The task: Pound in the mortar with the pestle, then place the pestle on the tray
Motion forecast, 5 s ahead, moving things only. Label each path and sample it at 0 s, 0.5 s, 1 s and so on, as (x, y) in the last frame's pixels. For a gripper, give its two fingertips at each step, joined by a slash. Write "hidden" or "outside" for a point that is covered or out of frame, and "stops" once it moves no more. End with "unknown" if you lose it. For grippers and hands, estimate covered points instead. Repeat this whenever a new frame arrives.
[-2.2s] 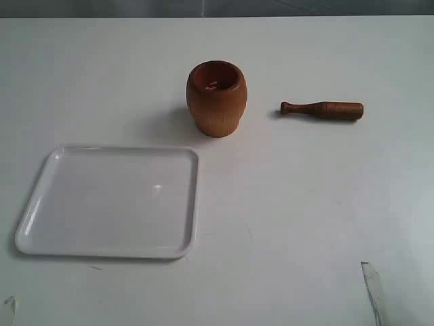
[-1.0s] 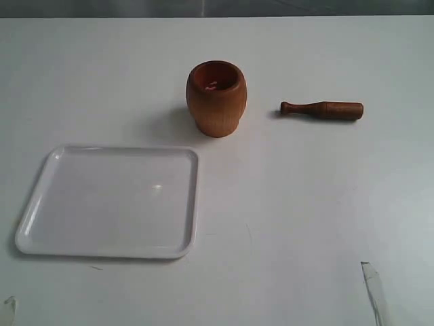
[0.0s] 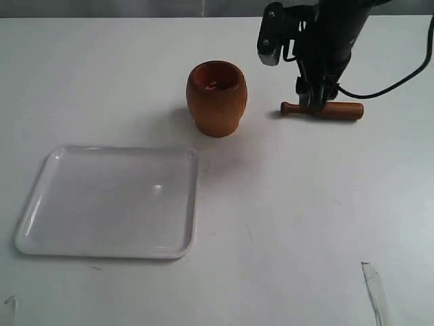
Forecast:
brown wooden pestle: (324, 111) (324, 111) (323, 109) (316, 84) (302, 5) hidden (216, 39) (216, 30) (216, 16) (213, 23) (209, 54)
robot's right gripper: (307, 107)/(311, 78) (309, 120)/(313, 96) (302, 121)/(305, 101) (288, 91)/(291, 81) outside outside outside (217, 39)/(228, 33) outside (195, 24)/(206, 16) (199, 9)/(211, 1)

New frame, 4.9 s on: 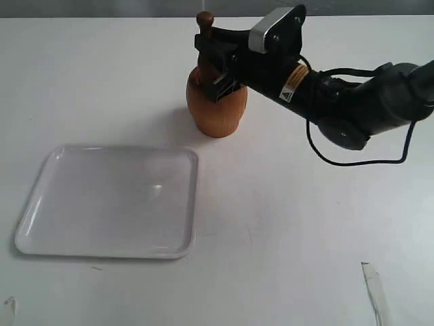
brown wooden pestle: (209, 56) (210, 46) (212, 37) (211, 48) (213, 13) (203, 66) (189, 110) (176, 154) (160, 176) (139, 166) (119, 156)
robot's right gripper: (199, 37)/(209, 29) (203, 8)/(214, 0) outside (199, 50)/(209, 43) outside (193, 49)/(203, 42) outside (202, 71)/(210, 52) (122, 204)/(124, 189) (117, 204)/(118, 181) (63, 97)/(83, 51)

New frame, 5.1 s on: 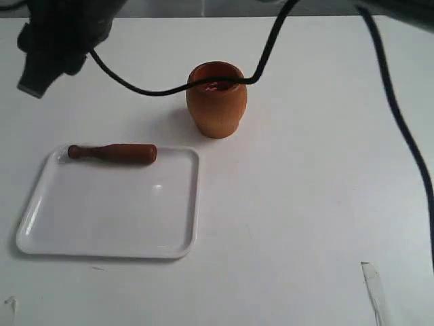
robot's right gripper: (42, 60)/(62, 25) (75, 8)/(75, 8) outside (404, 31)/(404, 31) outside (421, 212)/(421, 212) (376, 260)/(376, 260) outside outside stops

